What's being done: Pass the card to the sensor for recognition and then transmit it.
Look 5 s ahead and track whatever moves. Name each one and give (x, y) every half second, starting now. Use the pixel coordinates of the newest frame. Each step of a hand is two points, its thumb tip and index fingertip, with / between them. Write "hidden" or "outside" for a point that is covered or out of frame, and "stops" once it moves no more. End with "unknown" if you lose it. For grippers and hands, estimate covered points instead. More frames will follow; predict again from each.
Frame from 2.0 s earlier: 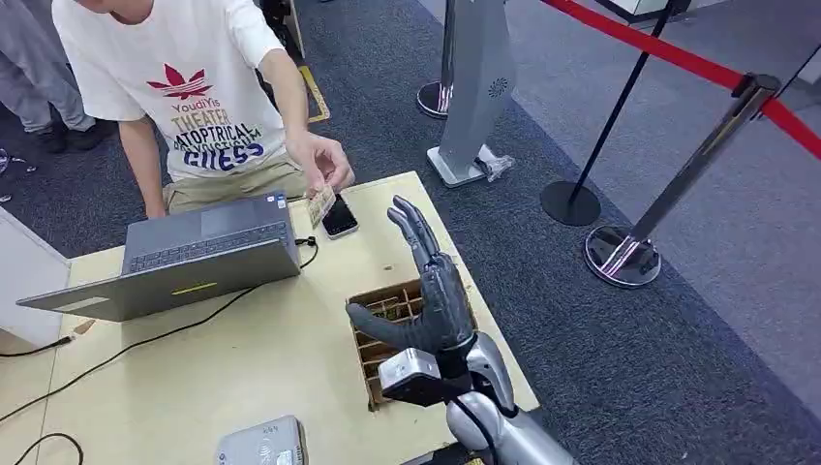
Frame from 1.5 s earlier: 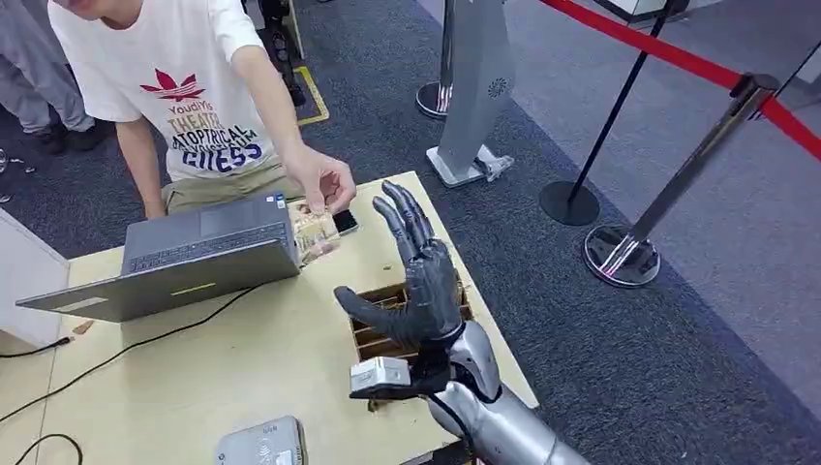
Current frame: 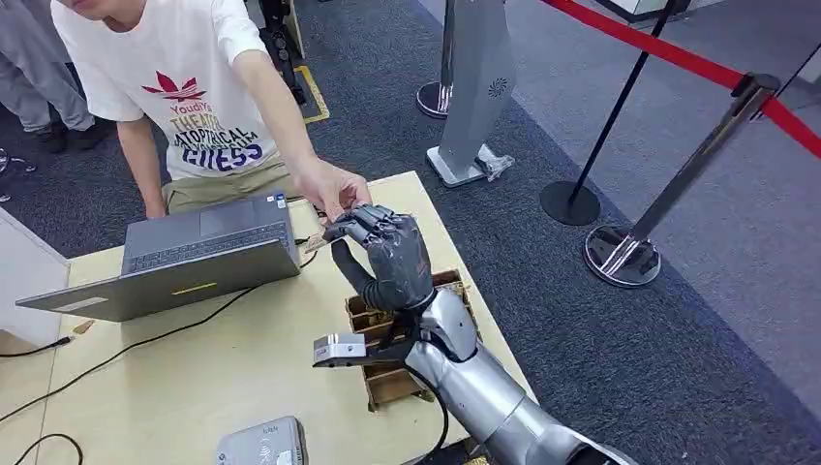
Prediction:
gold printed card: (322, 240) (334, 233) (300, 261) (267, 307) (236, 394) (248, 428) (272, 413) (283, 402) (282, 423) (285, 441) (281, 441)
brown divided organizer box: (414, 338) (414, 338) (414, 338) (414, 338) (414, 338) (414, 338) (416, 335) (419, 331) (421, 329) (426, 321) (428, 322)
robot hand: (336, 243)/(326, 236) (349, 234)/(339, 227) (326, 250)/(315, 243) (294, 283)/(283, 278) (248, 359)/(238, 356) (256, 405)/(245, 396) (277, 394)/(268, 386) (288, 387)/(278, 380) (286, 407)/(276, 397) (286, 424)/(277, 414) (283, 424)/(274, 415)
human hand on the right: (336, 221)/(349, 218) (355, 236)/(370, 242) (356, 263)/(379, 271) (364, 279)/(387, 288) (380, 306)/(404, 316) (376, 309)/(397, 324) (380, 283)/(399, 300) (390, 243)/(404, 254) (390, 273)/(417, 278) (394, 273)/(419, 272) (388, 267)/(419, 271)

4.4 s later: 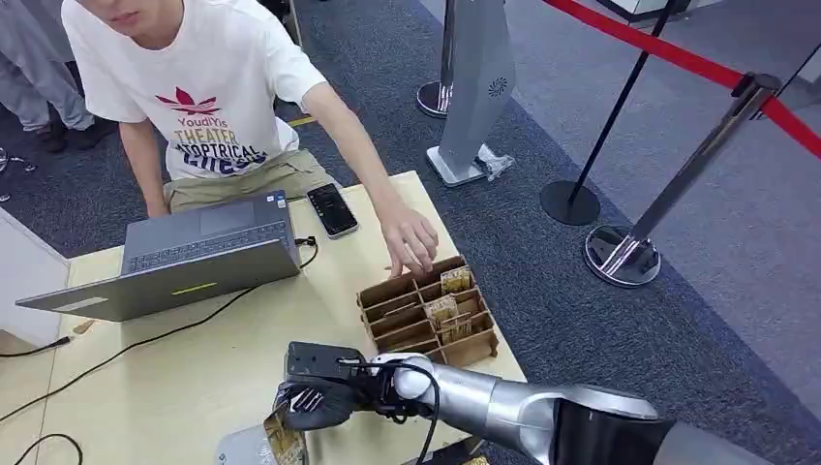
gold printed card: (285, 439) (284, 443) (272, 432) (273, 411) (274, 426) (280, 448) (280, 451) (276, 448) (286, 390) (297, 313) (299, 235)
gray card reader: (262, 451) (262, 451) (262, 451) (262, 451) (262, 451) (262, 451) (259, 451) (253, 451) (245, 451) stops
robot hand: (285, 423)/(276, 412) (287, 427)/(278, 417) (274, 414)/(265, 405) (276, 397)/(268, 388) (272, 411)/(259, 396) (275, 434)/(259, 417) (273, 435)/(259, 421) (269, 433)/(255, 419) (280, 377)/(270, 362) (295, 305)/(288, 291) (307, 225)/(299, 212)
human hand on the right: (395, 275)/(419, 272) (388, 267)/(419, 271) (372, 253)/(402, 257) (300, 181)/(308, 188) (300, 180)/(311, 186) (301, 184)/(314, 189) (300, 184)/(314, 189) (300, 184)/(314, 189) (300, 184)/(315, 189) (300, 180)/(314, 185) (293, 164)/(303, 170)

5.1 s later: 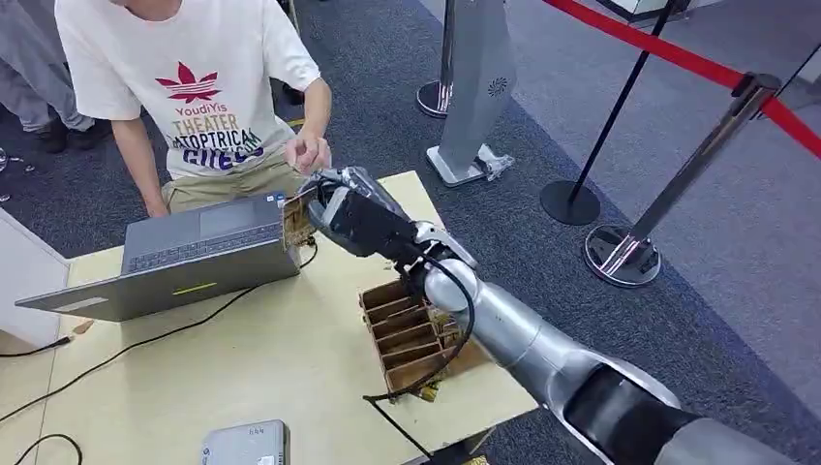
gold printed card: (299, 220) (312, 163) (307, 198) (361, 206) (384, 205) (379, 207) stops
robot hand: (309, 209)/(301, 197) (327, 153)/(323, 136) (310, 205)/(312, 177) (293, 246)/(308, 162) (298, 261)/(313, 164) (331, 275)/(341, 204) (373, 289)/(373, 265) (399, 307)/(398, 298) (405, 324)/(400, 286) (403, 325)/(394, 276) (402, 321)/(394, 293)
human hand on the right: (291, 161)/(300, 167) (300, 186)/(314, 194) (305, 204)/(316, 206) (356, 198)/(369, 203) (381, 199)/(393, 204) (375, 199)/(389, 204) (369, 201)/(382, 202) (373, 209)/(389, 213) stops

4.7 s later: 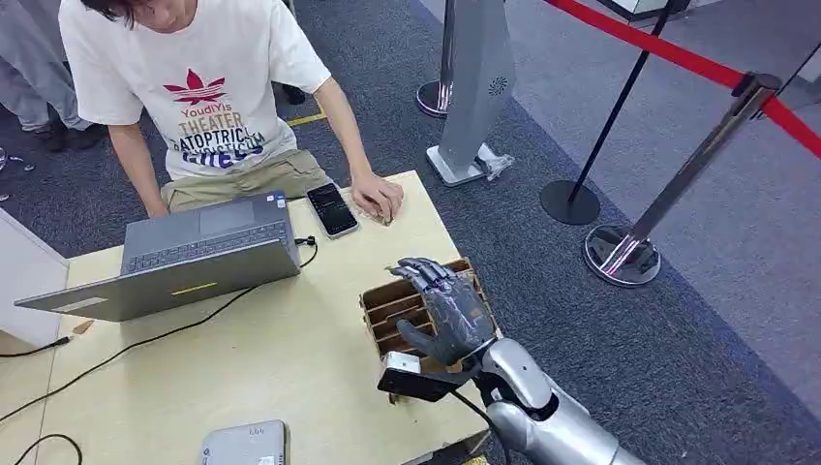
robot hand: (400, 324)/(390, 271) (403, 320)/(396, 308) (394, 328)/(386, 289) (393, 329)/(382, 290) (398, 328)/(387, 288) (407, 328)/(396, 296) (412, 323)/(407, 310) (414, 332)/(405, 297) (413, 329)/(401, 292) (418, 327)/(405, 286) (421, 327)/(408, 285)
human hand on the right: (375, 211)/(387, 217) (375, 208)/(386, 213) (368, 206)/(386, 211) (350, 203)/(368, 209) (360, 206)/(375, 212) stops

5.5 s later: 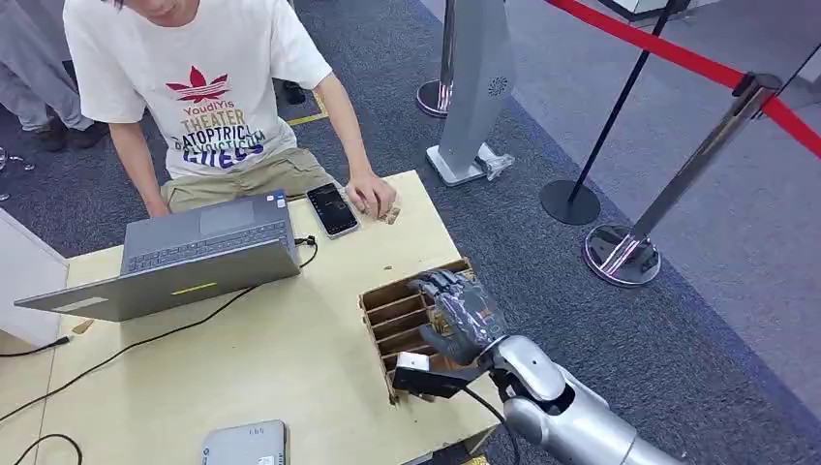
robot hand: (422, 329)/(409, 285) (425, 325)/(414, 292) (425, 324)/(414, 289) (425, 326)/(417, 299) (426, 328)/(420, 308) (425, 346)/(410, 275) (419, 338)/(403, 279) (405, 330)/(387, 283) (399, 326)/(384, 284) (403, 329)/(386, 286) (403, 328)/(387, 290)

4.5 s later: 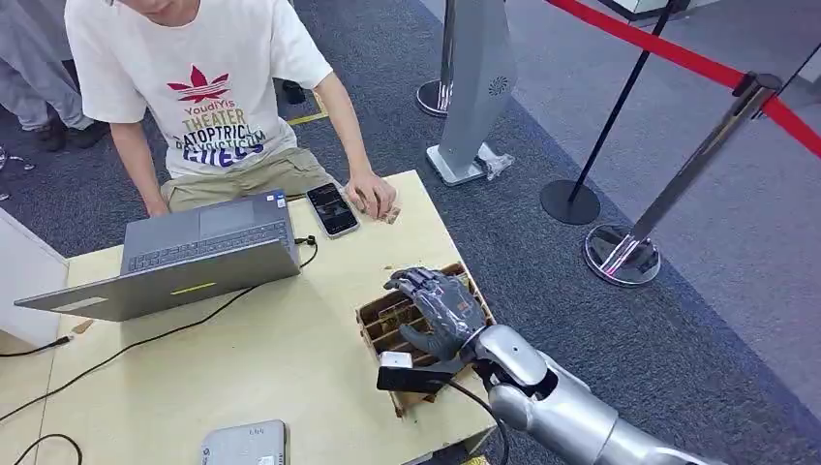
brown divided organizer box: (428, 337) (428, 337) (428, 337) (428, 337) (433, 344) (438, 352) stops
robot hand: (403, 329)/(386, 286) (403, 328)/(387, 290) (404, 326)/(390, 294) (405, 325)/(392, 297) (406, 321)/(397, 302) (408, 319)/(405, 310) (409, 320)/(405, 311) (399, 301)/(395, 292) (402, 297)/(397, 282) (409, 298)/(402, 275) (426, 311)/(420, 290)

